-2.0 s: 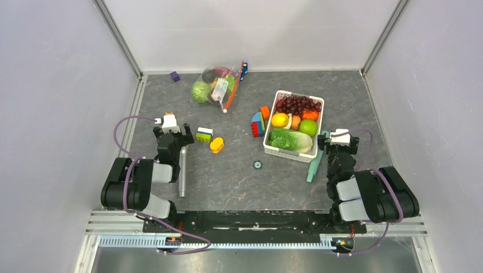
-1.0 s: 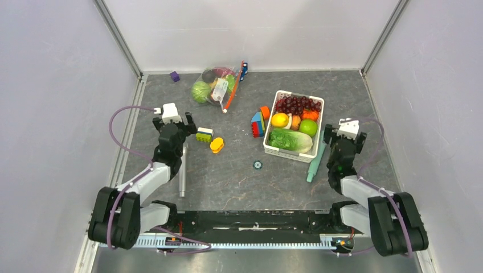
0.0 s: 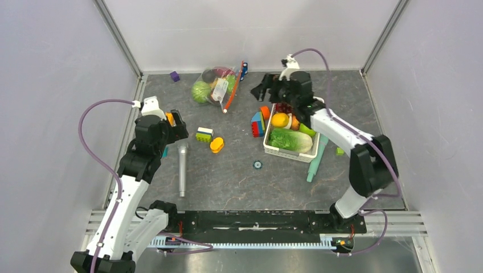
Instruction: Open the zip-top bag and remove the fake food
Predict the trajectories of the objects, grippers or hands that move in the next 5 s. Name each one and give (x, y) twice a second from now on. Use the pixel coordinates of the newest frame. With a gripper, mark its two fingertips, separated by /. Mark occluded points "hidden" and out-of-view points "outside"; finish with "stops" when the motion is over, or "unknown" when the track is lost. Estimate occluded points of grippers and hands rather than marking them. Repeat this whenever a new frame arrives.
clear zip-top bag of fake food: (216, 87) (216, 87) (216, 87) (217, 87) (226, 89) (247, 103) (243, 109) (242, 115) (241, 120) stops
dark red fake apple: (209, 76) (209, 76) (209, 76) (210, 77) (220, 84) (240, 112) (237, 120) (238, 126) (239, 130) stops
robot's left gripper: (161, 129)/(183, 123) (162, 135)/(184, 130) (161, 135)/(183, 130) (161, 135)/(183, 130) (161, 135)/(184, 130) (178, 134)/(199, 135) (196, 129)/(214, 138) (206, 133)/(225, 140) (189, 133)/(209, 131) (211, 141)/(231, 148) (217, 140)/(236, 151)
robot's right gripper: (253, 91)/(269, 90) (230, 100)/(242, 103) (221, 99)/(231, 103) (226, 97)/(229, 98) (235, 93)/(235, 93) (241, 103)/(241, 103) (238, 109)/(238, 109) (241, 120)/(241, 120) (242, 120)/(242, 120) (243, 119)/(248, 118) (244, 125)/(249, 123)

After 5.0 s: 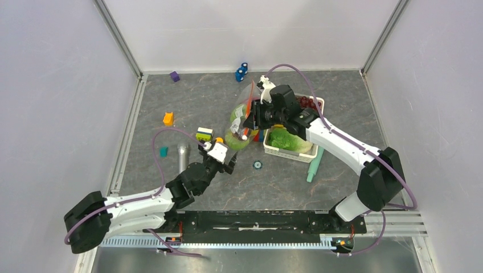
clear zip-top bag of fake food: (243, 121) (244, 121) (244, 123) (244, 129) (242, 133) (238, 139) (242, 152) (237, 164) stops
dark red fake apple: (241, 131) (241, 132) (240, 134) (238, 139) (236, 141) (234, 141) (237, 150) (234, 161) stops
robot's left gripper: (217, 140)/(237, 151) (220, 138)/(240, 149) (225, 135)/(244, 147) (229, 133)/(248, 144) (230, 131)/(247, 140) (226, 134)/(242, 144) (232, 141)/(245, 157) (232, 151)/(240, 171) (233, 153)/(239, 172) (233, 152)/(239, 172) (227, 148)/(238, 171)
robot's right gripper: (244, 125)/(249, 124) (247, 126)/(251, 124) (247, 127)/(247, 127) (244, 127)/(244, 127) (244, 126)/(247, 126) (254, 120)/(264, 113) (263, 132)/(267, 112) (263, 149)/(260, 132) (260, 152)/(257, 139) (254, 148)/(254, 146) (250, 144)/(250, 144)

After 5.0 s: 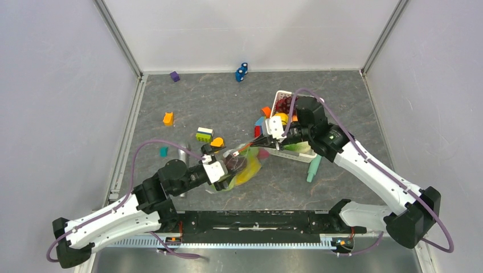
clear zip-top bag of fake food: (239, 167) (242, 173) (240, 173) (235, 168) (234, 169) (232, 168) (230, 170) (229, 173) (227, 175) stops
dark red fake apple: (235, 164) (235, 169) (233, 171) (229, 166) (228, 165) (228, 164) (228, 166) stops
robot's left gripper: (227, 147)/(238, 170) (226, 147)/(240, 169) (224, 143)/(238, 162) (221, 144)/(231, 155) (223, 146)/(227, 150) (228, 148)/(228, 148) stops
robot's right gripper: (249, 145)/(249, 145) (242, 149)/(242, 149) (238, 150)/(238, 150) (237, 146)/(237, 146) (238, 148)/(238, 148) (242, 151)/(242, 144) (233, 160)/(231, 144) (226, 156)/(226, 145) (226, 152)/(226, 141) (226, 150)/(226, 145) (226, 152)/(225, 147)

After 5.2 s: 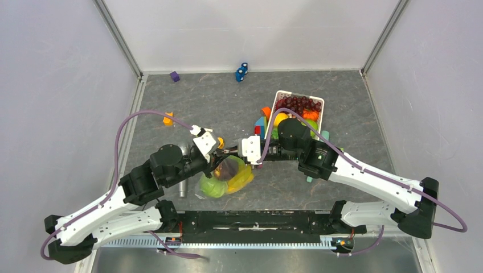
clear zip-top bag of fake food: (225, 176) (225, 173) (225, 169) (226, 166) (228, 167) (229, 167) (229, 167) (230, 169) stops
dark red fake apple: (226, 169) (222, 167) (219, 165) (216, 163) (217, 164) (217, 164) (218, 164) (223, 164) (226, 165) stops
robot's left gripper: (230, 152)/(230, 152) (224, 155)/(224, 155) (213, 148)/(213, 148) (214, 146)/(214, 146) (214, 146)/(214, 146) (214, 146)/(214, 146) (214, 147)/(214, 147) (226, 147)/(226, 147) (229, 150)/(229, 150) (229, 152)/(229, 152) (229, 154)/(229, 154)
robot's right gripper: (226, 151)/(226, 151) (230, 152)/(230, 152) (244, 153)/(244, 152) (259, 156)/(259, 156) (267, 160)/(267, 160) (272, 162)/(272, 162) (275, 164)/(275, 163) (263, 166)/(267, 151) (245, 155)/(247, 141) (241, 153)/(243, 143) (238, 152)/(240, 144)

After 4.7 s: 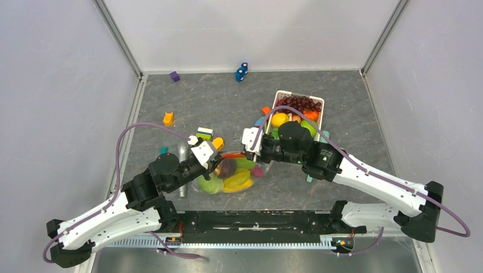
clear zip-top bag of fake food: (229, 172) (229, 173) (228, 173) (241, 170) (236, 166) (239, 164) (250, 164) stops
dark red fake apple: (226, 167) (225, 168) (223, 168) (226, 161) (235, 150) (248, 154) (257, 152) stops
robot's left gripper: (229, 153)/(229, 153) (228, 154)/(228, 154) (223, 152)/(223, 152) (227, 143)/(227, 143) (226, 126)/(235, 135) (215, 127)/(231, 136) (234, 142)/(245, 150) (249, 159)/(256, 165) (258, 168)/(265, 172) (259, 163)/(261, 164) (252, 151)/(253, 151)
robot's right gripper: (241, 152)/(242, 143) (238, 152)/(240, 144) (243, 153)/(243, 153) (237, 164)/(237, 164) (242, 163)/(242, 163) (243, 156)/(243, 156) (260, 157)/(260, 157) (265, 158)/(265, 158) stops

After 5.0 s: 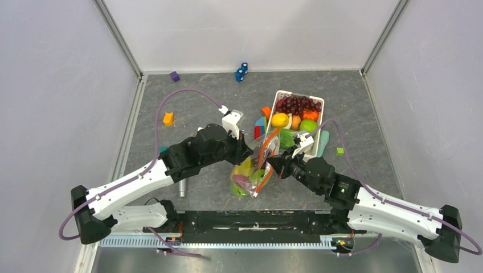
clear zip-top bag of fake food: (253, 164) (253, 164) (253, 164) (252, 164) (250, 163) (231, 149) (225, 159) stops
dark red fake apple: (258, 153) (258, 153) (258, 153) (258, 153) (256, 154) (239, 142) (232, 148) (237, 151) stops
robot's left gripper: (252, 151)/(253, 151) (251, 150)/(260, 154) (258, 151)/(267, 155) (261, 153)/(265, 155) (255, 148)/(255, 148) (224, 130)/(224, 130) (220, 138)/(220, 138) (229, 142)/(229, 142) (236, 143)/(236, 143) stops
robot's right gripper: (267, 158)/(267, 158) (267, 158)/(267, 158) (266, 159)/(266, 159) (266, 159)/(266, 159) (262, 159)/(262, 159) (239, 147)/(239, 147) (249, 157)/(249, 157) (257, 159)/(262, 157) (241, 160)/(248, 156) (241, 161)/(251, 157) (234, 156)/(247, 153)

